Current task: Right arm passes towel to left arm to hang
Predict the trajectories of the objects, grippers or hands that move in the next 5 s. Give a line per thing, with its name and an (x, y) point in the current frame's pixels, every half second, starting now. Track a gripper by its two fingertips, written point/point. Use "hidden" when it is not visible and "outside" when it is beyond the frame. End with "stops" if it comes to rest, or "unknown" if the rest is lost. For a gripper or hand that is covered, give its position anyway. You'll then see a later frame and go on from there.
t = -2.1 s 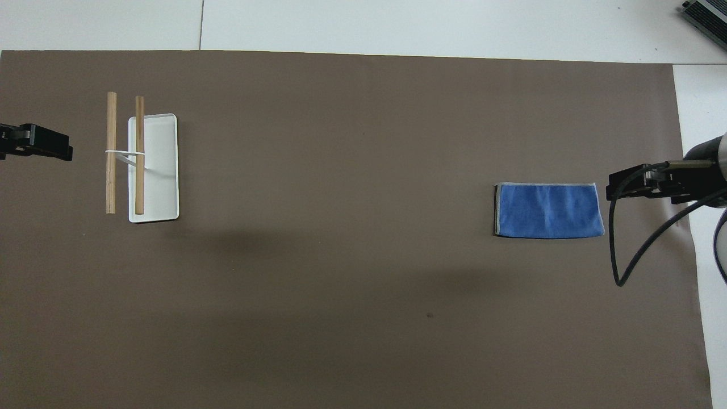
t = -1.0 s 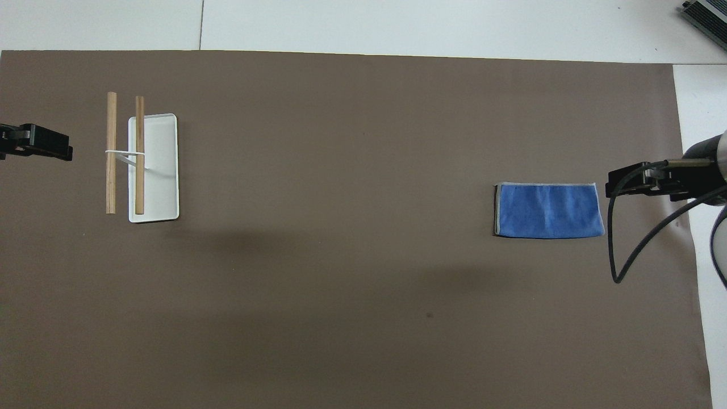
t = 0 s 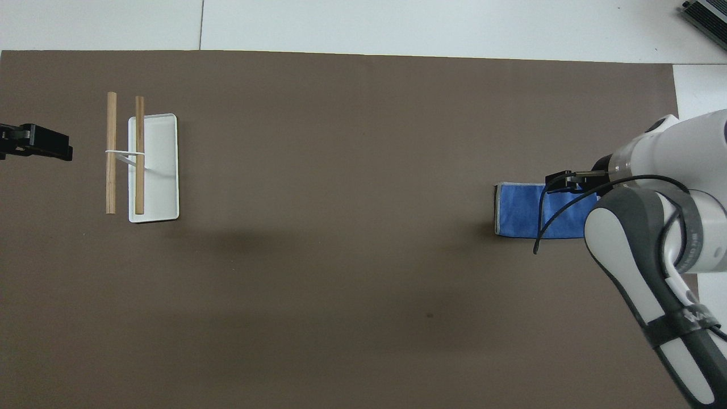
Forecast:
blue towel: (549, 211) (549, 211) (549, 211) (548, 211) (547, 210) (518, 205) (473, 195) (429, 187) (386, 183) (360, 183) (356, 184)
robot's left gripper: (65, 153)/(2, 152) (65, 153)/(2, 152) (65, 153)/(2, 152) (65, 153)/(2, 152) (65, 153)/(2, 152) (65, 153)/(2, 152) (65, 153)/(2, 152) (65, 153)/(2, 152) (66, 152)/(3, 151) (140, 145)/(92, 165) (241, 146)/(210, 184)
robot's right gripper: (595, 189)/(550, 188) (574, 196)/(533, 197) (560, 203)/(522, 205) (548, 204)/(528, 205) (536, 204)/(535, 205) (515, 199)/(513, 199) (479, 186)/(478, 186) (441, 180)/(439, 180) (399, 178)/(398, 177) (370, 179)/(368, 178) (370, 179)/(369, 178)

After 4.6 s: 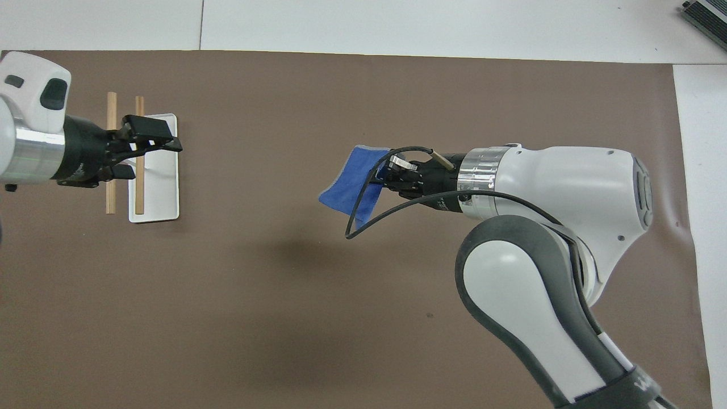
blue towel: (356, 184) (356, 184) (356, 184) (356, 184) (356, 184) (356, 184) (358, 184) (355, 185) (291, 194) (233, 171) (169, 157)
robot's left gripper: (176, 144)/(133, 171) (263, 149)/(236, 191) (301, 149)/(292, 198) (321, 158)/(315, 208) (340, 168)/(334, 217) (345, 168)/(340, 213) (345, 182)/(343, 194) (342, 186)/(342, 187) (294, 161)/(293, 162) (216, 140)/(215, 141) (135, 127)/(134, 128)
robot's right gripper: (370, 179)/(369, 178) (370, 179)/(369, 178) (370, 179)/(369, 178) (370, 179)/(369, 178) (371, 178)/(370, 177) (371, 179)/(370, 177) (372, 179)/(370, 177) (373, 179)/(369, 177) (413, 191)/(381, 172) (488, 210)/(442, 202) (544, 199)/(490, 192)

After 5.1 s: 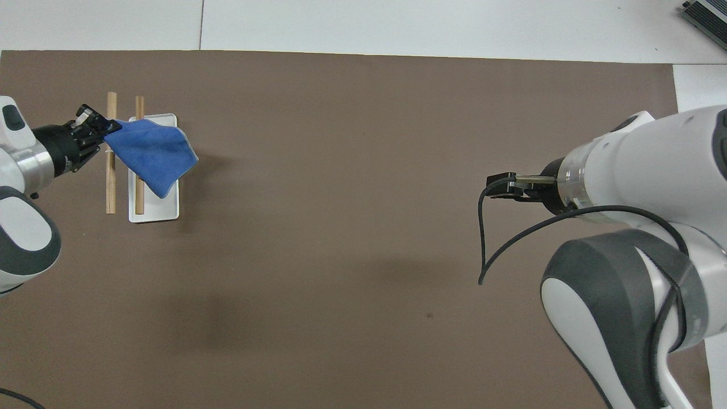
blue towel: (154, 155) (112, 142) (122, 147) (131, 154) (134, 159) stops
robot's left gripper: (114, 123)/(113, 124) (45, 109)/(45, 110) (65, 136)/(65, 137) (82, 164)/(82, 165) (92, 174)/(89, 180) (90, 160)/(80, 179) (43, 149)/(27, 166) (24, 146)/(1, 162) (43, 155)/(12, 164) (35, 162)/(3, 163) (47, 142)/outside
robot's right gripper: (549, 198)/(494, 191) (561, 196)/(507, 187) (577, 194)/(523, 184) (636, 190)/(578, 180) (663, 200)/(605, 190) (672, 201)/(611, 191) (667, 202)/(606, 193) (662, 203)/(600, 195) stops

